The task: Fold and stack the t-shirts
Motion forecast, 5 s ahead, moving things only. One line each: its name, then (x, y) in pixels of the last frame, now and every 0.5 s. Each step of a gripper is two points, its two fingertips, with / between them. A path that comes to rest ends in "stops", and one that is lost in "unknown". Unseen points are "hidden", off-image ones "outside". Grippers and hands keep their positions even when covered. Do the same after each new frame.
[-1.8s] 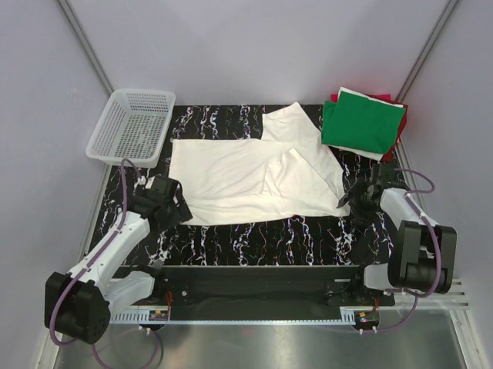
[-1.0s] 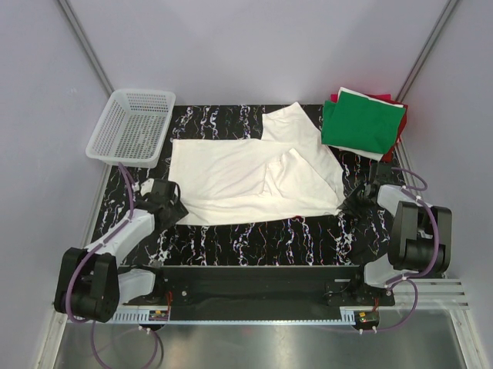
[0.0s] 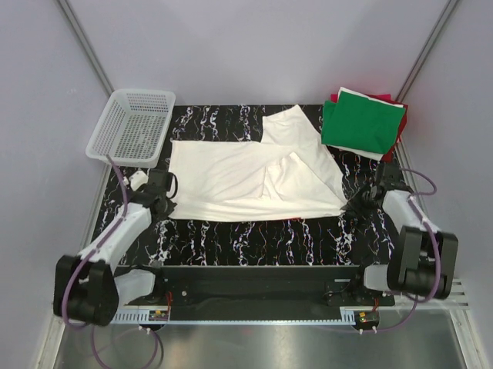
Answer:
white t-shirt: (258, 176) (259, 188) (258, 203) (258, 204) (258, 204) (258, 204) (258, 204) (258, 204) (258, 202) (256, 206) (254, 210)
robot's left gripper: (165, 212)/(165, 212) (159, 222)/(159, 222) (150, 251)/(167, 230) (141, 212)/(168, 199) (139, 207)/(166, 195) (138, 206)/(165, 194) (138, 206)/(165, 194) (137, 206)/(164, 194) (138, 206)/(164, 194) (160, 165)/(182, 156) (172, 159)/(190, 152)
robot's right gripper: (343, 209)/(344, 210) (350, 217)/(350, 218) (349, 217)/(363, 243) (344, 162)/(361, 181) (298, 108)/(319, 114) (287, 112)/(306, 113) (294, 124)/(308, 125) (303, 125)/(303, 125) (295, 118)/(295, 118) (304, 142)/(304, 142) (312, 165)/(312, 165)

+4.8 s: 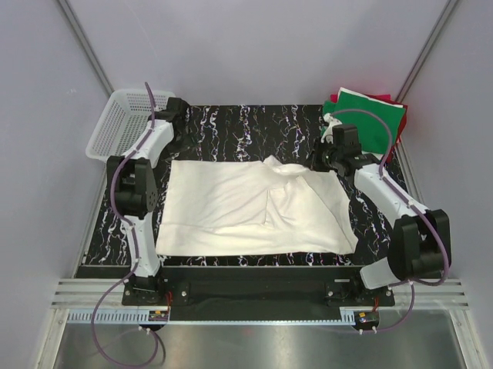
white t-shirt: (254, 208) (254, 212) (255, 212) (255, 211) (256, 211) (256, 211) (256, 216) (256, 219) stops
robot's left gripper: (171, 159)/(190, 151) (173, 164)/(190, 156) (182, 163)/(188, 160) (182, 163)/(188, 160) (181, 164)/(182, 163) (177, 171)/(177, 171) (173, 180)/(174, 180) (169, 185)/(170, 185) (162, 202)/(167, 200) (147, 196)/(160, 190) (180, 205)/(192, 203)
robot's right gripper: (305, 164)/(305, 164) (319, 169)/(319, 169) (320, 171)/(320, 171) (328, 167)/(328, 167) (336, 164)/(336, 164) (348, 150)/(348, 150) (348, 167)/(348, 167) (353, 174)/(353, 174) (361, 197)/(361, 197) (353, 198)/(366, 213) (315, 215)/(328, 227)

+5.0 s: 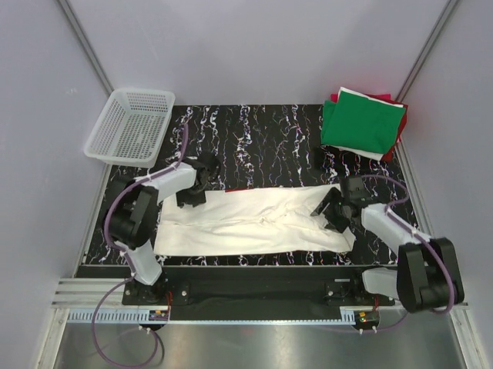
white t-shirt: (256, 221) (241, 204) (260, 210) (265, 209) (266, 210) (262, 206) (256, 197) (255, 195) (256, 199) (257, 204) (257, 204)
robot's left gripper: (181, 206)/(192, 205) (188, 216)/(199, 215) (245, 274)/(256, 274) (231, 260)/(249, 259) (230, 181)/(242, 178) (233, 162)/(242, 160) (229, 152)/(240, 148) (222, 184)/(237, 181) (228, 234)/(242, 233) (211, 209)/(233, 209) (171, 206)/(194, 204)
robot's right gripper: (312, 214)/(325, 226) (288, 168)/(301, 178) (245, 138)/(257, 144) (259, 137)/(274, 142) (276, 162)/(290, 166) (269, 178)/(282, 182) (263, 170)/(276, 174) (270, 205)/(283, 209) (273, 233)/(280, 235) (262, 180)/(274, 180) (249, 154)/(257, 153)

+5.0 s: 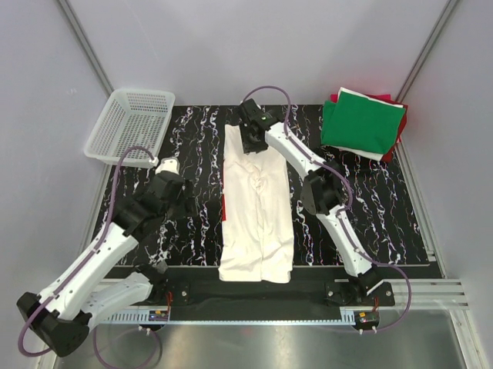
robot's right gripper: (248, 153)/(257, 152) (247, 157)/(257, 155) (248, 160)/(257, 158) (252, 157)/(255, 157) (258, 154)/(260, 154) (270, 161)/(270, 161) (277, 166)/(278, 166) (287, 170)/(290, 170) (284, 164)/(301, 166) (263, 150)/(277, 150) (292, 148)/(305, 150)

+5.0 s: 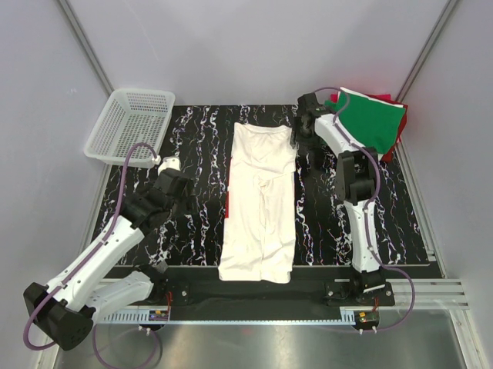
white t-shirt: (260, 204) (260, 204) (260, 204) (266, 185) (268, 179) (268, 179) (268, 179) (268, 179) (268, 179) (268, 186) (267, 191)
robot's left gripper: (170, 206)/(193, 204) (170, 206)/(193, 204) (170, 206)/(193, 204) (169, 207)/(192, 204) (169, 207)/(192, 204) (186, 212)/(206, 209) (207, 230)/(222, 226) (214, 238)/(228, 234) (230, 239)/(239, 237) (236, 251)/(236, 251) (239, 255)/(239, 255)
robot's right gripper: (293, 148)/(307, 150) (263, 151)/(276, 151) (260, 157)/(274, 157) (265, 131)/(278, 134) (257, 124)/(272, 127) (290, 155)/(308, 161) (297, 236)/(309, 244) (295, 243)/(297, 244) (297, 244)/(297, 244) (302, 248)/(302, 248) (307, 251)/(307, 251)

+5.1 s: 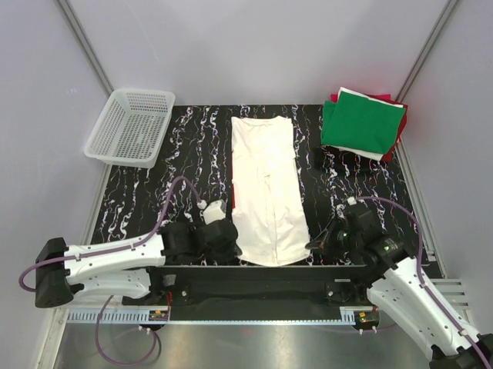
white t-shirt: (267, 192) (265, 175) (265, 170) (265, 169) (265, 169) (265, 169) (265, 169) (265, 169) (265, 169) (265, 170) (260, 185)
robot's left gripper: (240, 252)/(240, 252) (228, 216)/(229, 216) (231, 189)/(232, 189) (234, 179)/(235, 178) (227, 154)/(238, 151) (221, 187)/(233, 184) (221, 215)/(232, 213) (222, 220)/(232, 218) (229, 214)/(237, 213) (236, 214)/(236, 214) (235, 237)/(235, 237)
robot's right gripper: (307, 247)/(307, 247) (301, 218)/(301, 218) (299, 188)/(299, 188) (297, 183)/(297, 183) (292, 156)/(305, 163) (290, 182)/(301, 188) (292, 205)/(304, 211) (295, 215)/(307, 221) (294, 215)/(302, 219) (298, 218)/(299, 218) (302, 230)/(302, 230)

